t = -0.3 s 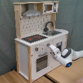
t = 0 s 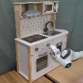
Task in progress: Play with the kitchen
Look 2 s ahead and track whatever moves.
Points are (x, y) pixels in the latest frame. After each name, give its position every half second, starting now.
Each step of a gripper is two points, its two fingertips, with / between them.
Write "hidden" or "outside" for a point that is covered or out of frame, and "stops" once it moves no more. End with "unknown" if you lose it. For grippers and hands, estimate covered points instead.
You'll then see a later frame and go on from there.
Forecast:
gripper: (49, 48)/(50, 53) (48, 49)/(49, 54) (48, 49)/(47, 55) (47, 50)/(46, 56) (46, 50)/(44, 56)

